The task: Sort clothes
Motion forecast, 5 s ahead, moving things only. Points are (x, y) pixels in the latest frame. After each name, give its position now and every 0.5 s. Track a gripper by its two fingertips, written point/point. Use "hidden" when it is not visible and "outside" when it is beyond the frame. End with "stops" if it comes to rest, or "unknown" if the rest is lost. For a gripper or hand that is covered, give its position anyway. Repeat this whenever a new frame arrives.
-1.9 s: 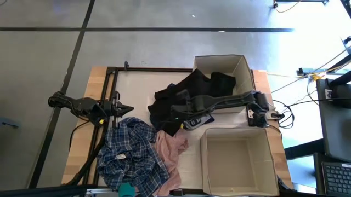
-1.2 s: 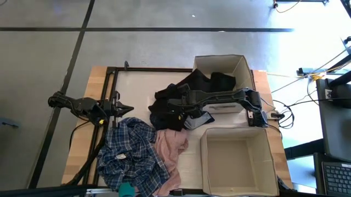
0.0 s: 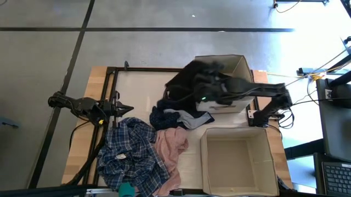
black garment: (195, 85) (217, 71) (227, 74) (224, 83) stops
robot's right gripper: (202, 70)/(202, 70) (237, 48)/(238, 47) (244, 53)/(245, 52) (230, 70)/(231, 70) (221, 81)/(224, 79) (210, 77)/(217, 73) (179, 94)/(183, 86) (177, 108)/(178, 100) (185, 108)/(185, 101) (188, 104)/(188, 100) (183, 102)/(183, 101)

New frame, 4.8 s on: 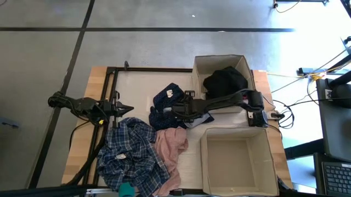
black striped sock: hidden hidden (160, 107) (160, 109) (160, 111) (161, 111) (163, 111) (164, 111) (178, 106) (201, 95) (208, 91)
navy dotted shirt: (175, 110) (172, 110) (168, 110) stops
robot's right gripper: (187, 103)/(187, 102) (177, 100)/(177, 99) (168, 106)/(168, 105) (158, 123)/(158, 122) (156, 125)/(156, 118) (158, 120)/(159, 113) (159, 115)/(159, 114) (157, 112)/(157, 111) (172, 99)/(172, 98) (207, 78)/(207, 78) (215, 77)/(215, 76)

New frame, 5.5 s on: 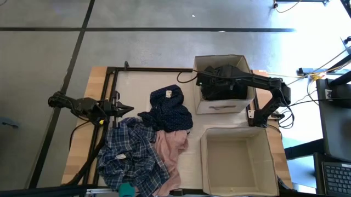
navy dotted shirt: (168, 111) (168, 111) (168, 111) (168, 110) (168, 110) (167, 109) (169, 107) (170, 103) (168, 106) (179, 101) (190, 99)
robot's right gripper: (214, 82)/(218, 78) (180, 92)/(186, 83) (166, 105)/(171, 94) (161, 117)/(165, 107) (165, 120)/(168, 111) (165, 117)/(168, 109) (167, 119)/(169, 113) (170, 107)/(171, 105) (167, 102)/(168, 101) (180, 91)/(181, 90) (197, 86)/(198, 84)

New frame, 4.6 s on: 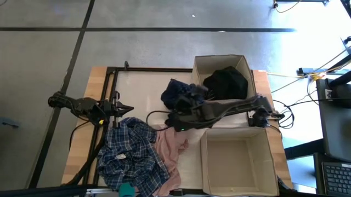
navy dotted shirt: (182, 100) (193, 99) (211, 108) (227, 138) (228, 147) (225, 149) (228, 151) (230, 153) stops
robot's left gripper: (133, 108)/(133, 108) (133, 108)/(133, 108) (133, 108)/(133, 108) (133, 108)/(133, 108) (133, 108)/(133, 108) (133, 107)/(133, 107) (133, 107)/(133, 107) (133, 107)/(133, 107) (133, 107)/(133, 107) (133, 107)/(133, 107) (141, 113)/(141, 113)
robot's right gripper: (184, 90)/(185, 89) (201, 85)/(202, 84) (221, 93)/(222, 92) (238, 124)/(238, 122) (238, 142)/(238, 141) (242, 145)/(243, 143) (249, 146)/(253, 144) (250, 161)/(259, 155) (223, 140)/(228, 131) (211, 118)/(218, 109) (197, 110)/(201, 100)

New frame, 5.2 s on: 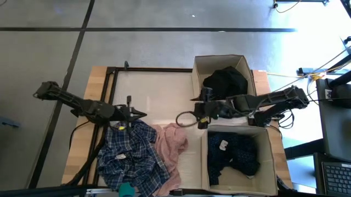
blue plaid shirt: (132, 156) (132, 156) (132, 156) (132, 156) (132, 156) (132, 156) (134, 154) (141, 139) (143, 133) (151, 137) (161, 135)
teal sock: (127, 190) (127, 190) (127, 190) (127, 190) (127, 190) (127, 190) (129, 186) (132, 173) stops
robot's left gripper: (146, 115)/(146, 115) (155, 122)/(155, 122) (159, 112)/(159, 118) (137, 130)/(137, 140) (138, 132)/(137, 141) (142, 135)/(141, 141) (141, 135)/(141, 136) (144, 126)/(144, 127) (141, 117)/(141, 118) (154, 124)/(154, 125) (173, 119)/(173, 120)
robot's right gripper: (189, 111)/(191, 100) (187, 125)/(186, 113) (208, 122)/(207, 110) (205, 127)/(204, 115) (204, 127)/(203, 115) (201, 125)/(201, 114) (201, 125)/(201, 114) (201, 126)/(201, 114) (199, 127)/(199, 115) (193, 123)/(194, 112) (178, 131)/(181, 114)

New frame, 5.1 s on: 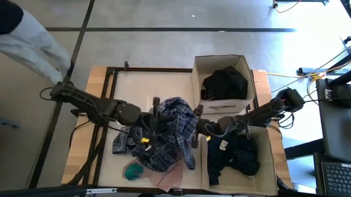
blue plaid shirt: (162, 135) (159, 138) (159, 136) (162, 132) (175, 117) (213, 117) (225, 114) (224, 130) (206, 141) (203, 142) (203, 142)
robot's left gripper: (174, 120)/(174, 121) (176, 132)/(176, 133) (176, 133)/(176, 134) (154, 116)/(153, 124) (140, 114)/(140, 121) (146, 119)/(145, 126) (146, 122)/(146, 129) (146, 123)/(147, 130) stops
robot's right gripper: (176, 132)/(179, 114) (160, 134)/(163, 117) (159, 127)/(160, 126) (165, 119)/(165, 118) (186, 104)/(186, 103) (224, 108)/(224, 106) (240, 98)/(241, 96) (241, 117)/(241, 116) (232, 142)/(232, 141) (229, 154)/(229, 152) (232, 160)/(233, 159)

